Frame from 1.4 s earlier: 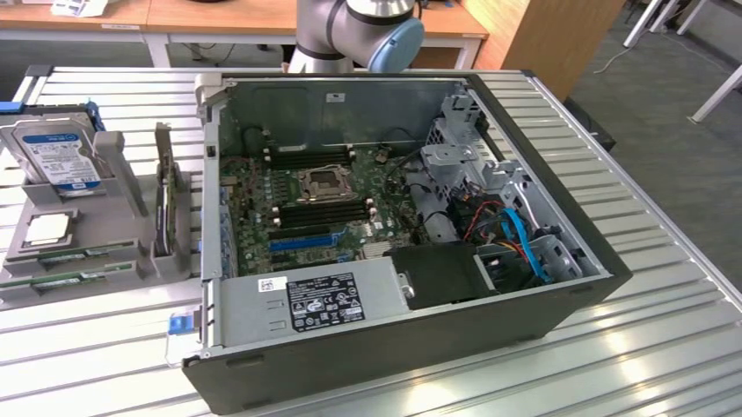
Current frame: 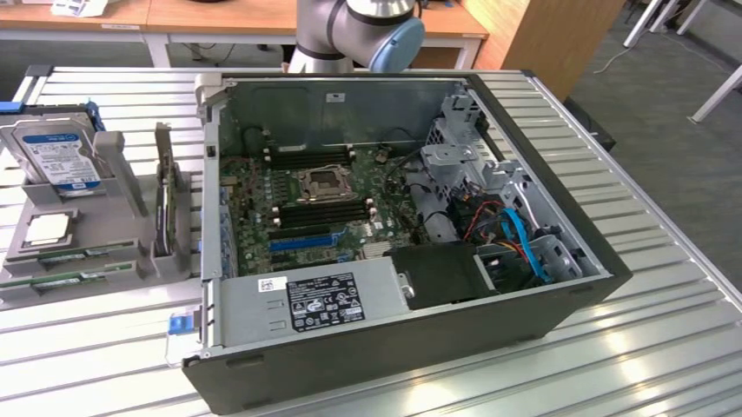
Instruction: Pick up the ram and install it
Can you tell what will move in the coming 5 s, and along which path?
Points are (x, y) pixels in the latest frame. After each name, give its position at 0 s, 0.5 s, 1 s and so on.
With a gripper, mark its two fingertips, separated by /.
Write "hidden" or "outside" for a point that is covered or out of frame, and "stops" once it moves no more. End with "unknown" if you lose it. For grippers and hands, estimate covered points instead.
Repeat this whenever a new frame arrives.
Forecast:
black robot gripper: outside outside outside outside (1, 163)/(6, 152) (6, 171)/(11, 159) (11, 178)/(15, 166) (16, 186)/(20, 173) (21, 194)/(25, 180) (26, 200)/(30, 185) (30, 205)/(34, 191)

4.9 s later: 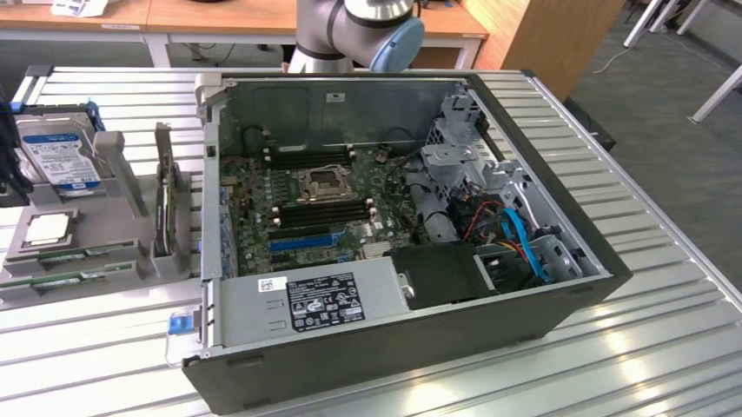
black robot gripper: (29, 204)/(34, 190) (33, 209)/(38, 196) (37, 213)/(41, 200) (39, 218)/(44, 204) (42, 219)/(46, 205) (45, 220)/(48, 206) (48, 221)/(50, 207) (51, 221)/(53, 207) (57, 221)/(60, 207) (63, 222)/(66, 208) (67, 223)/(70, 209)

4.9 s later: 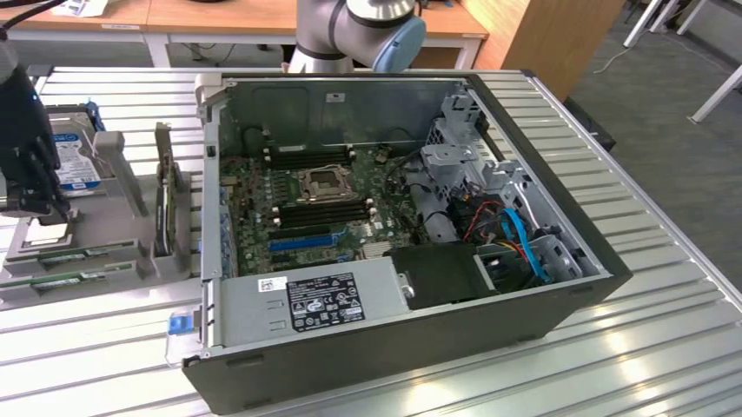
black robot gripper: (67, 222)/(70, 208) (68, 224)/(71, 210) (69, 225)/(72, 211) (70, 226)/(73, 213) (71, 228)/(74, 214) (72, 230)/(74, 216) (73, 232)/(75, 219) (74, 236)/(77, 221) (76, 239)/(77, 224) (79, 242)/(80, 227) (81, 244)/(81, 229)

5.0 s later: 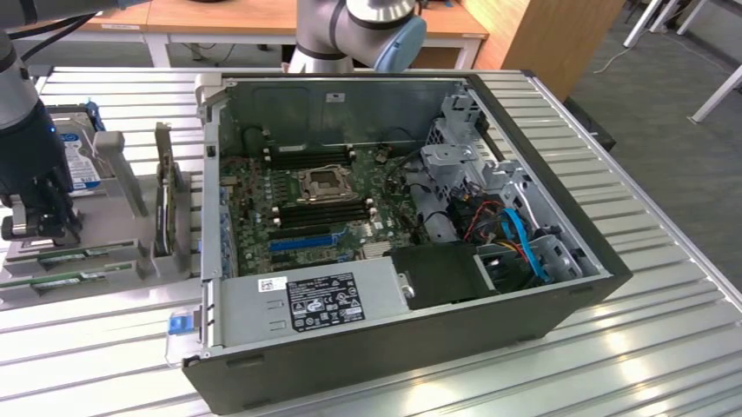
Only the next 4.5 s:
black robot gripper: (81, 244)/(81, 229) (82, 247)/(82, 231) (84, 250)/(83, 233) (85, 252)/(84, 235) (86, 255)/(85, 237) stops

